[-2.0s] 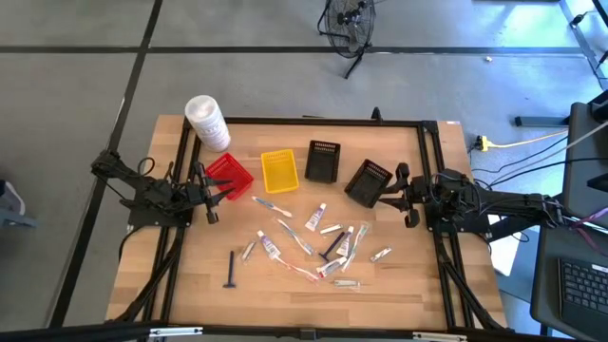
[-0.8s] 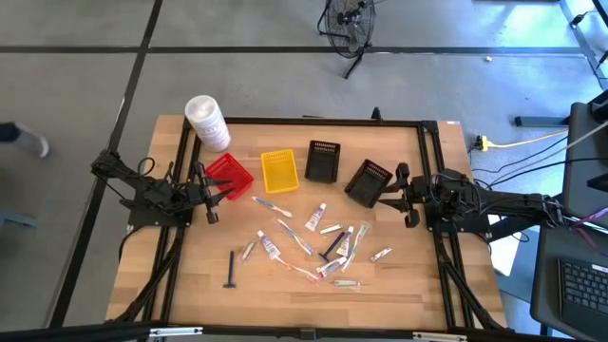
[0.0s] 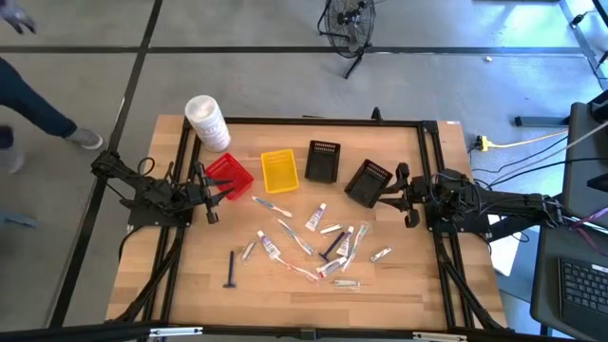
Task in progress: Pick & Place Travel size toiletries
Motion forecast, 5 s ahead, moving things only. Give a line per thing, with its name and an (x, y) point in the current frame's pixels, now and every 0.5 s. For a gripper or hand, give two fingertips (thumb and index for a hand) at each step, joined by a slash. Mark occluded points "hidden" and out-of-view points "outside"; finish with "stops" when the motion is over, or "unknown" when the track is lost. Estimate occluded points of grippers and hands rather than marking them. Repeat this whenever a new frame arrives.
gloved human hand: (22, 33)/(35, 32) (67, 106)/(74, 103) (55, 215)/(62, 206) outside outside outside outside outside outside outside outside
robot's left gripper: (234, 183)/(235, 187) (234, 182)/(235, 186) (233, 179)/(234, 183) (235, 187)/(236, 192) (235, 194)/(235, 199) (235, 193)/(235, 198) (232, 179)/(234, 185) (236, 184)/(237, 192) (252, 186)/(254, 194) (273, 190)/(275, 200) (289, 199)/(289, 208)
robot's right gripper: (378, 199)/(377, 193) (378, 200)/(377, 193) (378, 200)/(377, 192) (378, 200)/(377, 192) (378, 199)/(377, 193) (378, 200)/(377, 193) (378, 200)/(377, 192) (378, 196)/(377, 188) (383, 167)/(386, 161) (389, 165)/(392, 159) (393, 158)/(397, 151)

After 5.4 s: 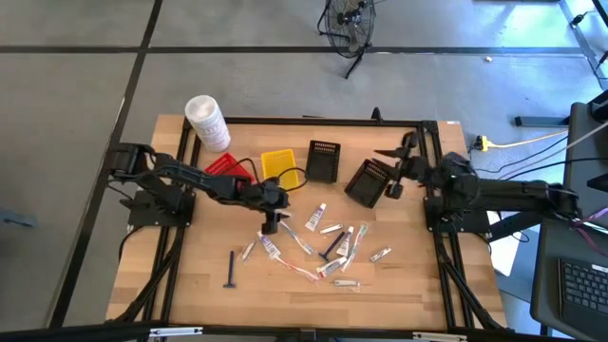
blue and white wrapped toothbrush: (272, 206) (272, 209) (273, 210) hidden hidden hidden hidden hidden hidden (237, 177) (237, 177)
robot's left gripper: (289, 207)/(289, 217) (283, 210)/(283, 219) (283, 213)/(283, 215) (269, 193)/(270, 196) (252, 170)/(253, 173) (250, 176)/(251, 180) (251, 171)/(252, 178) (253, 170)/(255, 178) (257, 209)/(260, 216) (247, 239)/(250, 247) (247, 246)/(251, 253)
robot's right gripper: (370, 158)/(373, 150) (346, 164)/(350, 152) (339, 165)/(342, 155) (339, 165)/(342, 155) (340, 163)/(342, 154) (340, 163)/(342, 154) (340, 163)/(342, 154) (340, 163)/(342, 154) (339, 165)/(341, 158) (339, 175)/(340, 167) (339, 177)/(340, 165)

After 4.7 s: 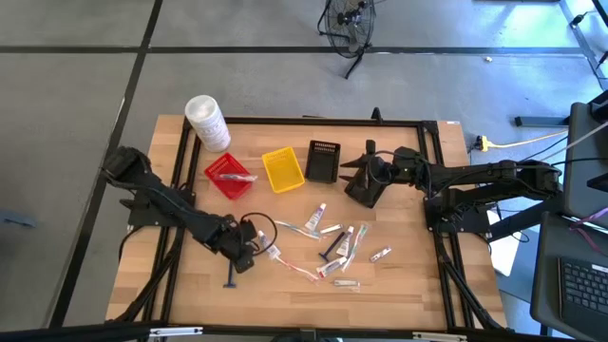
robot's left gripper: (246, 243)/(250, 251) (247, 246)/(250, 252) (264, 220)/(266, 222) (283, 175)/(285, 177) (280, 158)/(282, 162) (285, 168)/(288, 173) (287, 182)/(289, 188) (278, 211)/(280, 217) (279, 219)/(280, 226) stops
robot's right gripper: (339, 176)/(340, 166) (339, 177)/(340, 165) (339, 175)/(340, 165) (339, 176)/(340, 165) (339, 175)/(340, 165) (339, 177)/(340, 166) (338, 184)/(339, 174) (338, 196)/(337, 182) (325, 216)/(322, 203) (315, 221)/(311, 211) (317, 223)/(313, 211)

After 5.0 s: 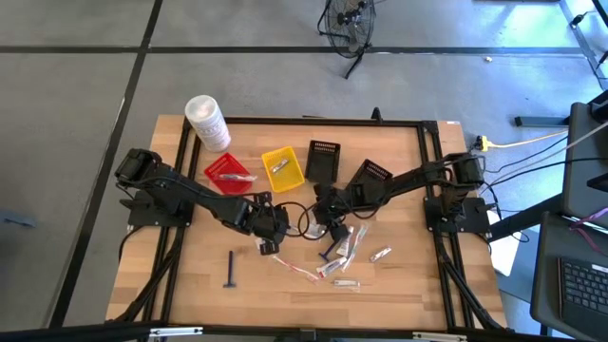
white toothpaste tube: (317, 220) (318, 219) (317, 218) (319, 211) (321, 197) (322, 173) (324, 148) (324, 154) stops
robot's right gripper: (317, 223)/(313, 211) (322, 224)/(318, 213) (322, 220)/(317, 209) (321, 215)/(318, 206) (321, 212)/(320, 208) (321, 179)/(321, 174) (329, 153)/(330, 147) (325, 162)/(327, 151) (327, 212)/(326, 204) (331, 234)/(328, 223) (325, 236)/(322, 224)

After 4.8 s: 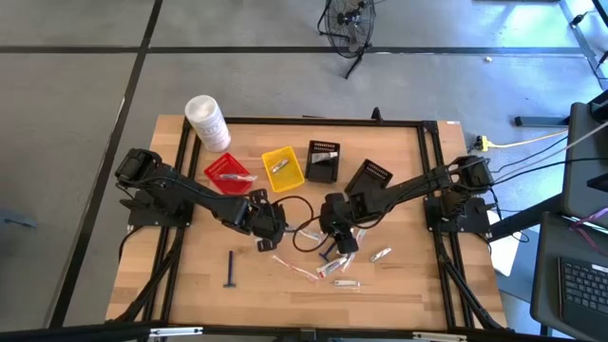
dark disposable razor: (333, 246) (333, 246) (333, 246) (333, 246) (333, 246) (333, 245) (339, 229) hidden hidden hidden hidden
robot's right gripper: (331, 236)/(328, 223) (325, 238)/(323, 227) (331, 244)/(328, 235) (334, 249)/(330, 239) (330, 253)/(327, 246) (329, 250)/(328, 249) (339, 232)/(339, 230) (365, 190)/(364, 188) (370, 181)/(369, 179) (384, 172)/(384, 169) (380, 177)/(380, 173)

